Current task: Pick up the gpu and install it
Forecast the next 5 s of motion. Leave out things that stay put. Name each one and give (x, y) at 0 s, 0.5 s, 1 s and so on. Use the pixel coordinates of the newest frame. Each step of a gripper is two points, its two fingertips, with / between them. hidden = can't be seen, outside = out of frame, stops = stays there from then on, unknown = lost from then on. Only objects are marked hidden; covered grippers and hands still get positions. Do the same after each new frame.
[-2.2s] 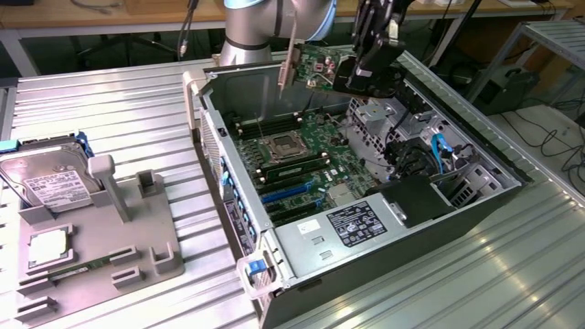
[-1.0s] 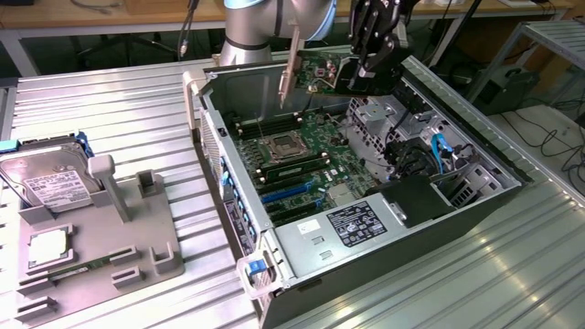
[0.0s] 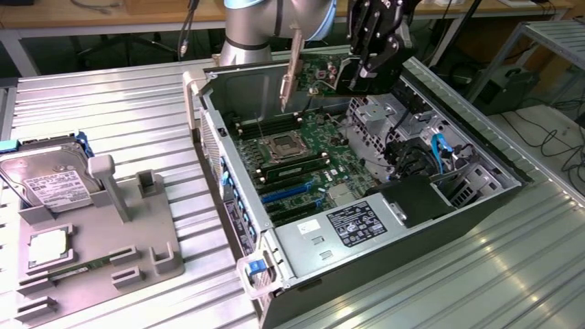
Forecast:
green graphics card: (339, 75) (339, 75) (339, 76) (339, 77) (339, 78) (339, 80) (339, 82) (338, 84) stops
gripper: (352, 79)/(357, 87) (352, 79)/(357, 87) (352, 79)/(357, 88) (351, 80)/(357, 88) (351, 81)/(357, 89) (349, 84)/(356, 92) (349, 86)/(355, 94) (348, 87)/(355, 95) (348, 89)/(354, 97) stops

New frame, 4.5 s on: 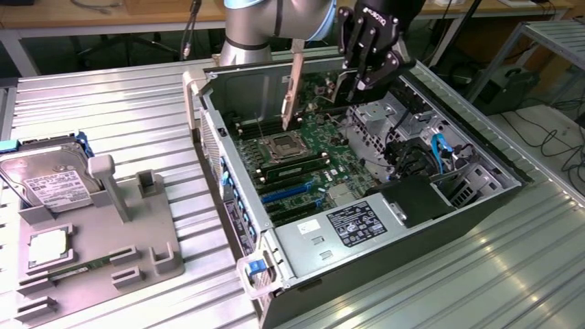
green graphics card: (338, 87) (338, 89) (337, 90) (337, 91) (337, 92) (336, 93) (336, 94) (336, 95) stops
gripper: (347, 90)/(354, 98) (347, 92)/(353, 100) (346, 93)/(353, 101) (346, 94)/(352, 102) (346, 95)/(352, 103) (345, 96)/(352, 104) (345, 97)/(351, 105) (345, 99)/(351, 107) stops

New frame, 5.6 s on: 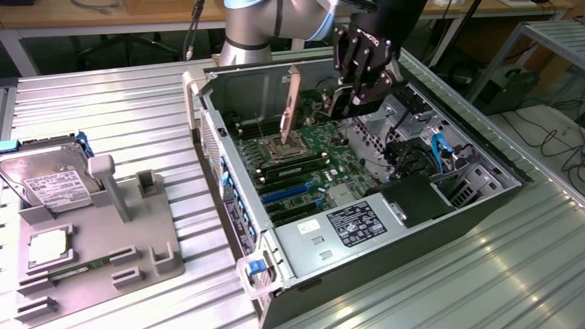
green graphics card: (335, 101) (334, 101) (334, 103) (334, 104) (333, 105) (332, 107) (331, 109) (330, 110) (329, 112) stops
gripper: (343, 104)/(349, 112) (343, 105)/(349, 113) (342, 107)/(349, 115) (342, 108)/(348, 116) (341, 109)/(348, 117) (341, 111)/(347, 118) (340, 112)/(346, 120) (338, 114)/(344, 122) stops

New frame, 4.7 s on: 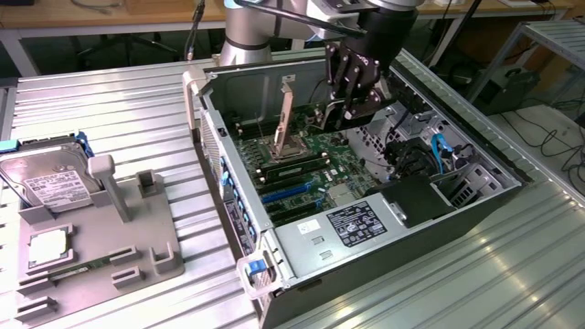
green graphics card: (328, 114) (327, 116) (327, 117) (326, 119) (326, 120) (325, 122) (324, 124) (323, 126) (320, 129) (317, 134) (315, 137)
gripper: (336, 117)/(342, 125) (335, 118)/(341, 126) (335, 119)/(341, 127) (334, 120)/(340, 128) (334, 122)/(340, 129) (334, 123)/(339, 131) (333, 124)/(339, 132) (332, 126)/(338, 134) (330, 129)/(335, 137) (326, 134)/(332, 142) (325, 137)/(330, 145)

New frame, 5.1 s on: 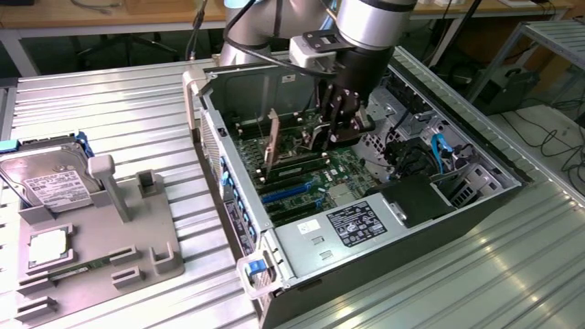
green graphics card: (314, 138) (312, 141) (310, 145) (307, 148) (303, 152) (300, 155) (296, 159) (294, 162) (292, 165) (290, 168) (289, 171)
gripper: (324, 138)/(330, 146) (322, 143)/(327, 151) (319, 146)/(324, 154) (317, 147)/(322, 155) (311, 149)/(316, 157) (309, 152)/(314, 160) (305, 155)/(310, 163) (304, 158)/(309, 166) (302, 161)/(307, 169) (300, 165)/(305, 172) (298, 168)/(302, 176)

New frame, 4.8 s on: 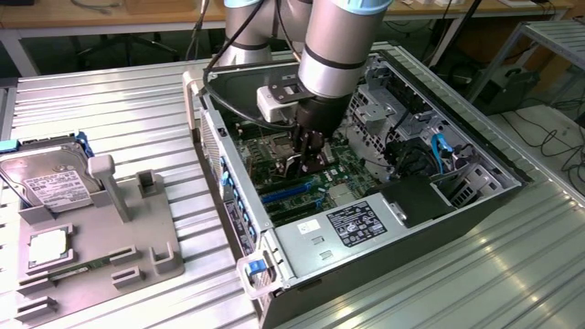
green graphics card: (289, 170) (288, 173) (287, 176) (286, 177) (287, 180) (287, 182) (286, 182) (285, 182) (284, 182) stops
gripper: (298, 166)/(302, 174) (297, 170)/(301, 177) (296, 172)/(301, 180) (293, 173)/(298, 181) (294, 175)/(299, 183) (294, 176)/(298, 184) (293, 175)/(297, 183) stops

